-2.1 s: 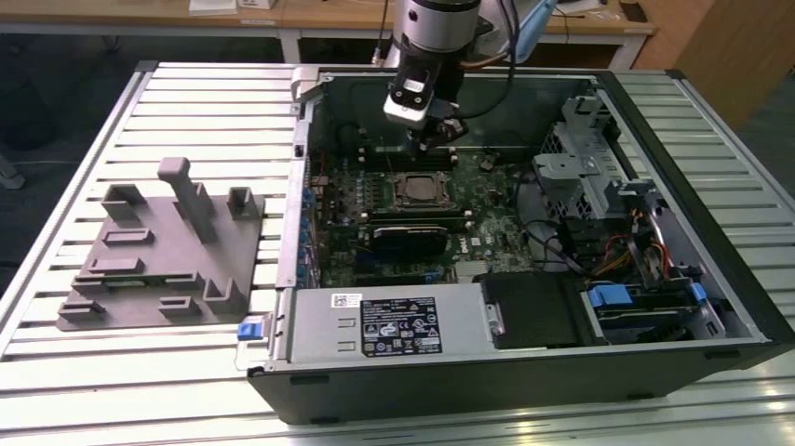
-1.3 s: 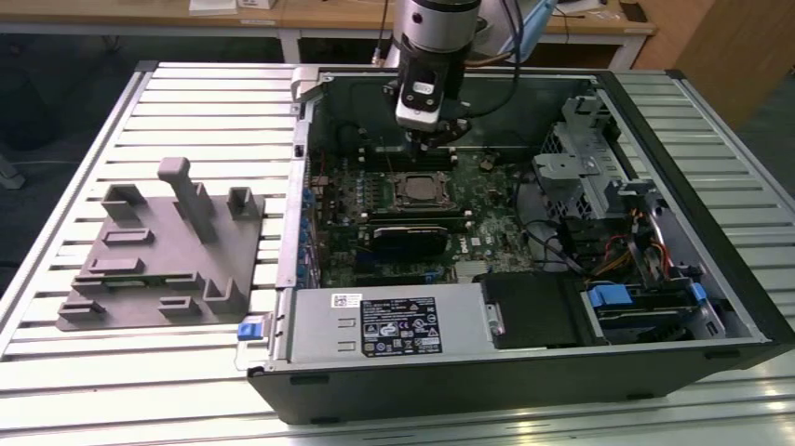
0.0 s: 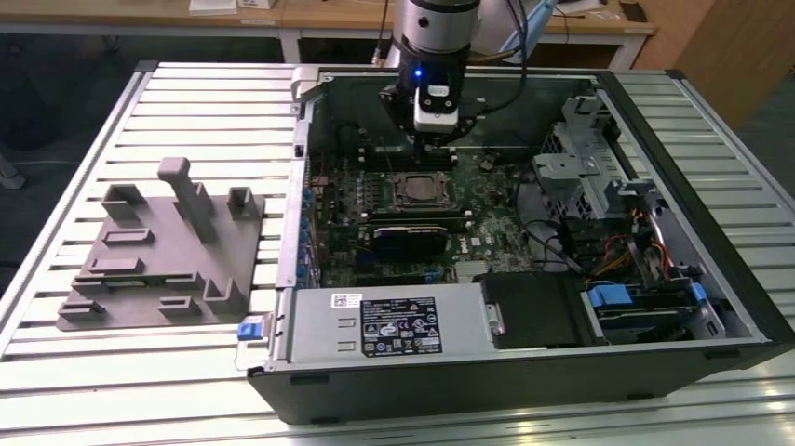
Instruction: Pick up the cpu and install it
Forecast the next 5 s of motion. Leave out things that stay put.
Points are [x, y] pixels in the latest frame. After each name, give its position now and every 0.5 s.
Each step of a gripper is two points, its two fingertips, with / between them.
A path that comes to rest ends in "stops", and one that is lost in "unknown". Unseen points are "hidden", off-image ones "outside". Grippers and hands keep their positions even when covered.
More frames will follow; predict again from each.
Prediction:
gripper: [420, 165]/[420, 165] [424, 165]/[424, 165] [424, 165]/[423, 165] [423, 165]/[423, 165] [422, 166]/[422, 166] [422, 166]/[421, 166] [421, 166]/[421, 166] [420, 166]/[420, 166] [412, 166]/[412, 166] [402, 167]/[402, 167] [395, 167]/[395, 167]

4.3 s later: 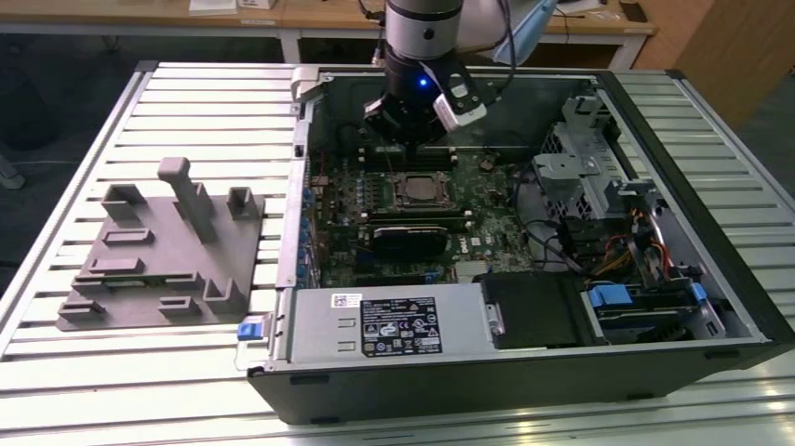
gripper: [405, 167]/[405, 167] [398, 167]/[397, 167] [393, 167]/[393, 167] [391, 167]/[390, 167] [385, 167]/[385, 167] [381, 167]/[381, 167] [380, 166]/[379, 166] [378, 162]/[378, 162] [377, 159]/[376, 159] stops

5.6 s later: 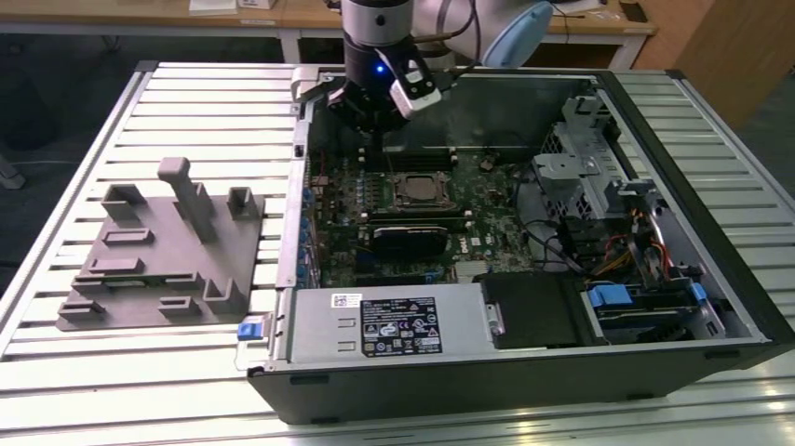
metal CPU socket lever: [389, 161] [392, 159] [402, 160] [415, 164] stops
gripper: [379, 155]/[379, 155] [387, 154]/[386, 154] [395, 153]/[395, 153] [399, 151]/[398, 151] [400, 151]/[399, 151] [402, 153]/[402, 153] [405, 156]/[405, 156] [409, 158]/[409, 158] [411, 160]/[411, 160] stops

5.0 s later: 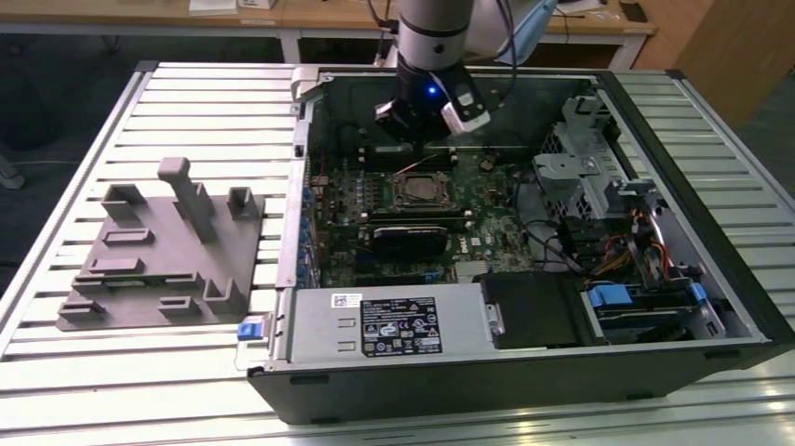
gripper: [415, 162]/[415, 162] [417, 163]/[417, 163] [418, 162]/[418, 162] [420, 163]/[420, 163] [423, 164]/[422, 164] [425, 165]/[424, 165] [426, 167]/[426, 167] stops

